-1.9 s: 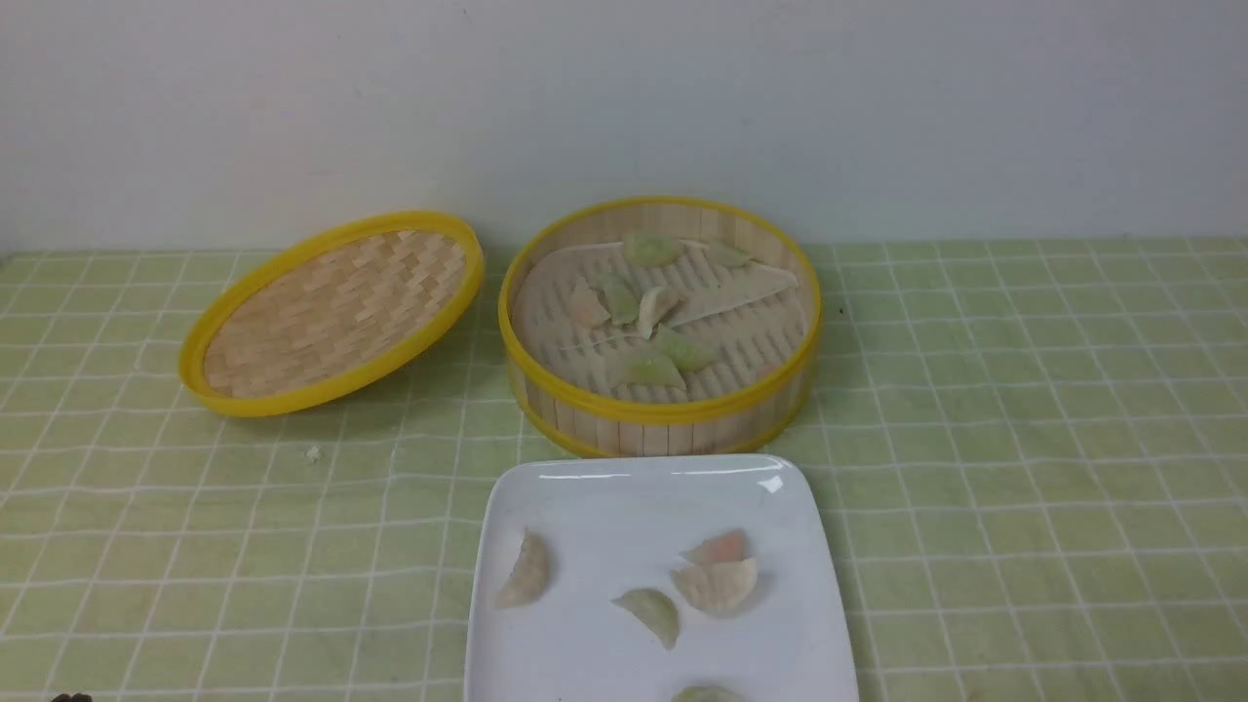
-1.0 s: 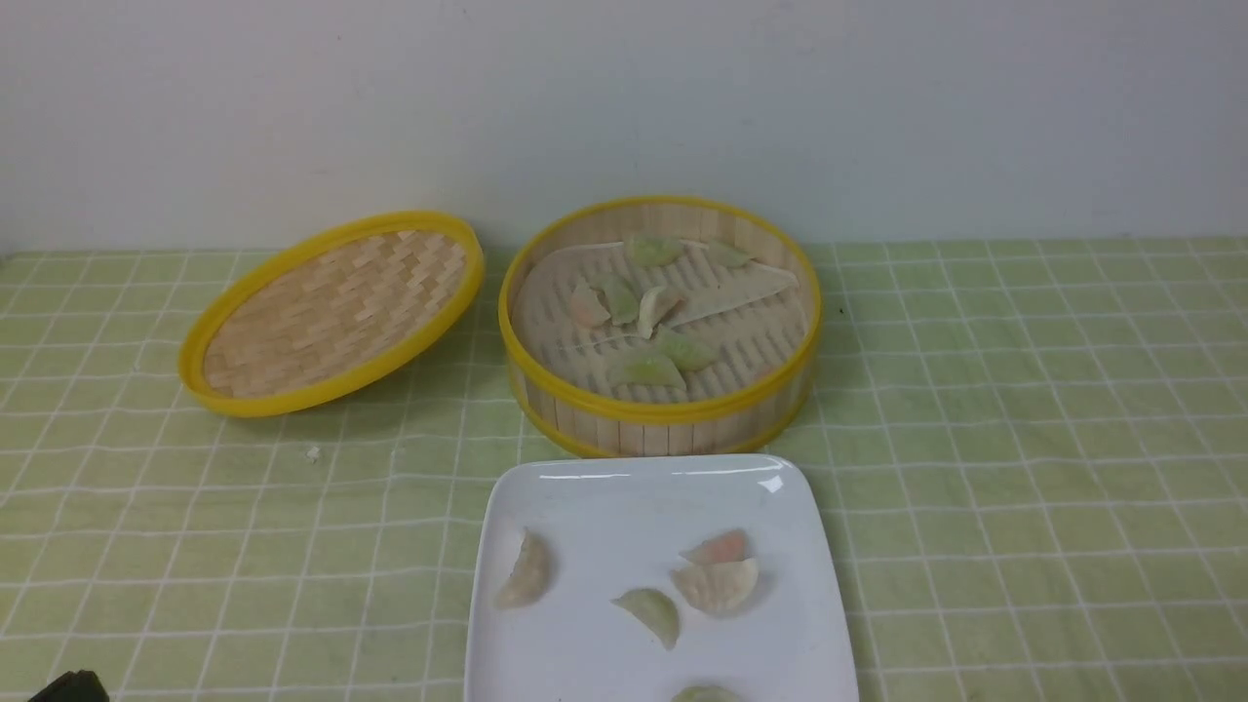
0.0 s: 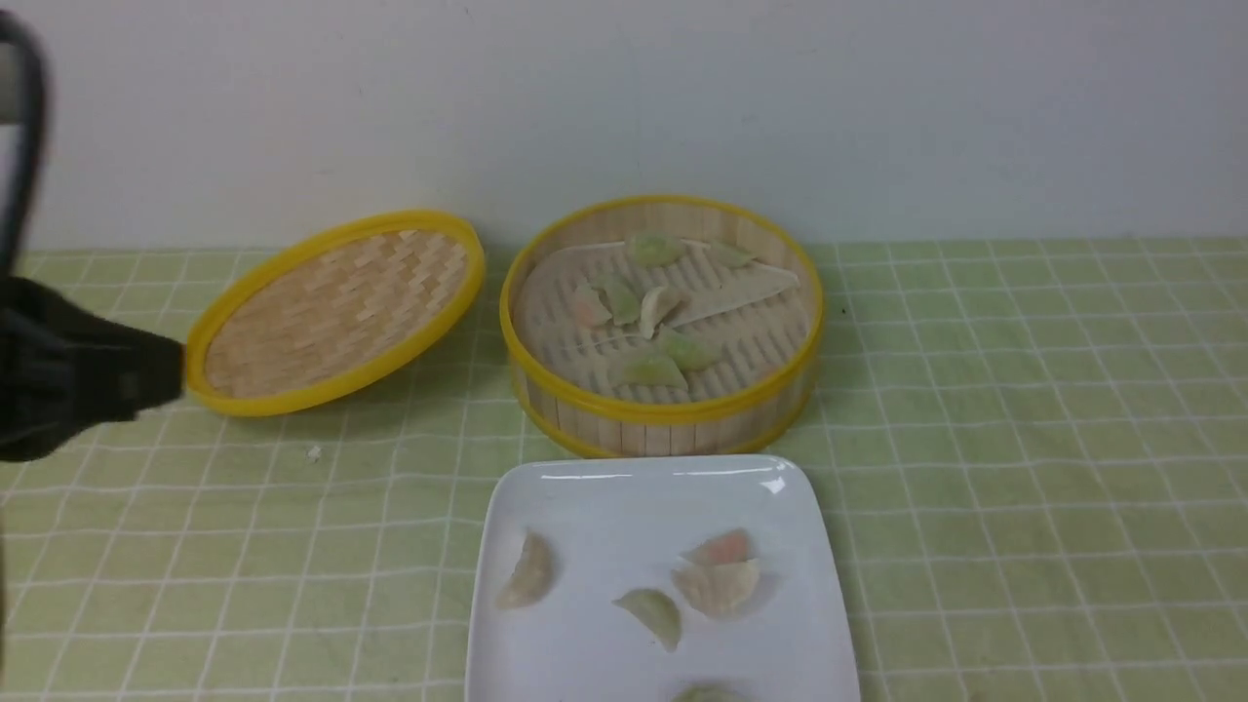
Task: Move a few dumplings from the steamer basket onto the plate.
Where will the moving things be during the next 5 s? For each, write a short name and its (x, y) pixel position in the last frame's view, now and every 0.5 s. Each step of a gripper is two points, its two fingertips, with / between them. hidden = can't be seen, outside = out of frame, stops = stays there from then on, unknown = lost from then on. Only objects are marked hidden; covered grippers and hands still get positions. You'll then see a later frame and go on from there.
pale green dumpling: (649, 369) (649, 369) (649, 369) (644, 354) (616, 284) (588, 213) (564, 306) (542, 506) (525, 667) stops
robot's left gripper: (148, 368)/(148, 368) (467, 352)/(467, 352) (616, 301)/(624, 307) (622, 351)/(661, 381) (638, 368)/(656, 382) (614, 190)/(638, 204) (518, 493)/(544, 512) (516, 611)/(580, 658) (504, 447)/(506, 448) (147, 547)/(147, 547) (51, 585)/(51, 585)
robot's right gripper: outside outside (1237, 438)/(1237, 438) (1224, 437)/(1224, 437) (1224, 444)/(1224, 444) (1224, 446)/(1224, 446) (1223, 446)/(1223, 446) (1176, 355)/(1176, 355) (948, 185)/(951, 184) (720, 267)/(759, 248) (677, 365)/(707, 343)

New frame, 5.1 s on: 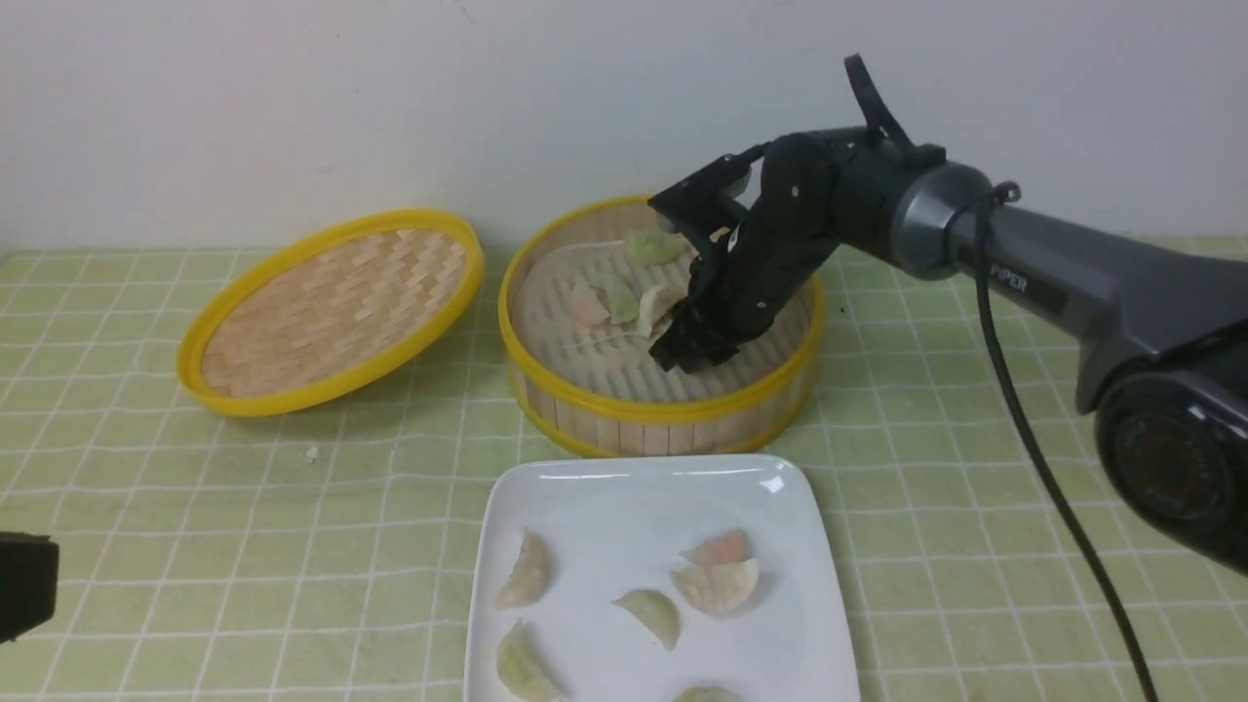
pale green dumpling: hidden hidden (659, 474) (595, 595) stops
white dumpling: (657, 308) (657, 308) (657, 308) hidden hidden (653, 312) (680, 278) (712, 236) (746, 383) (759, 628) (729, 651)
robot's left gripper: (42, 579)/(42, 579) (2, 544)/(2, 544) (11, 513)/(11, 513) (23, 536)/(23, 536) (15, 563)/(15, 563) outside outside outside outside outside (9, 477)/(9, 477)
robot's right gripper: (686, 358)/(701, 348) (727, 237)/(746, 227) (665, 493)/(688, 481) (639, 372)/(697, 341) (674, 249)/(723, 222) (633, 304)/(675, 279) (649, 321)/(686, 301) (663, 200)/(710, 185) (762, 488)/(815, 462) (748, 625)/(807, 592) (809, 465)/(861, 438)

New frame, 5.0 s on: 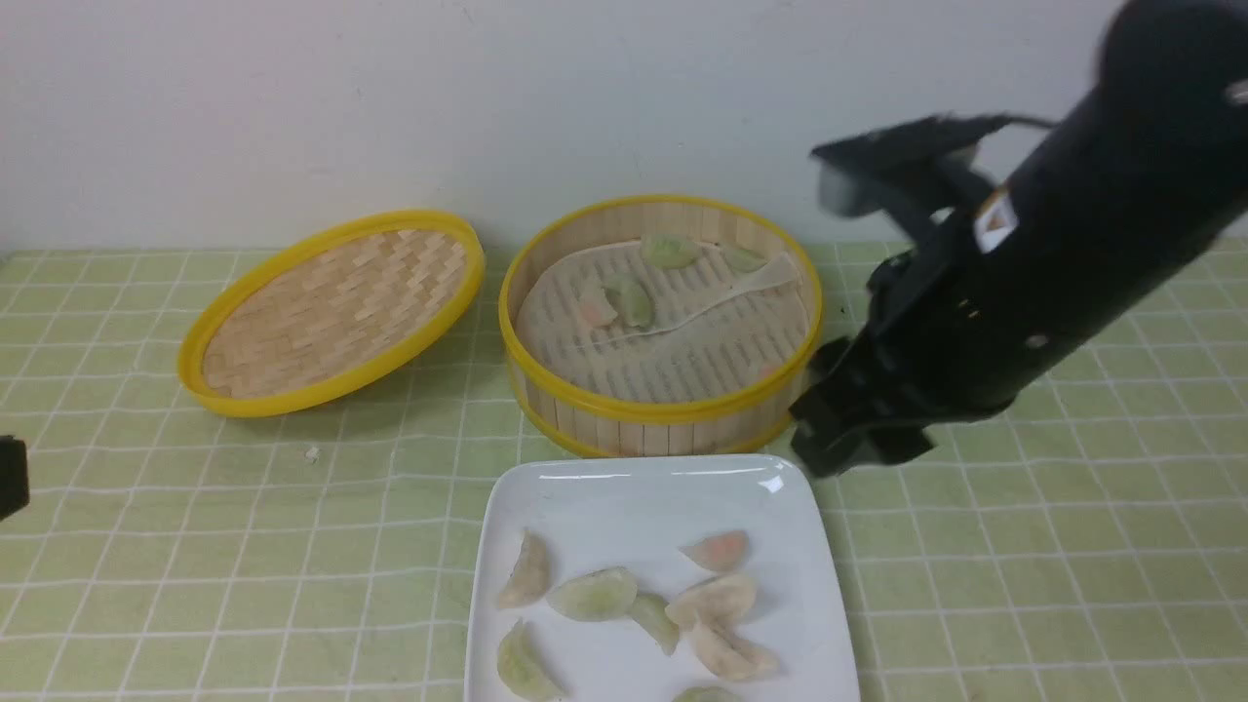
robot's left gripper: (9, 477)/(9, 477) (87, 382)/(87, 382) (89, 370)/(89, 370) (61, 448)/(61, 448) (54, 443)/(54, 443) (30, 586)/(30, 586) outside stops
robot's right gripper: (809, 465)/(861, 438) outside outside outside outside outside outside outside outside outside outside

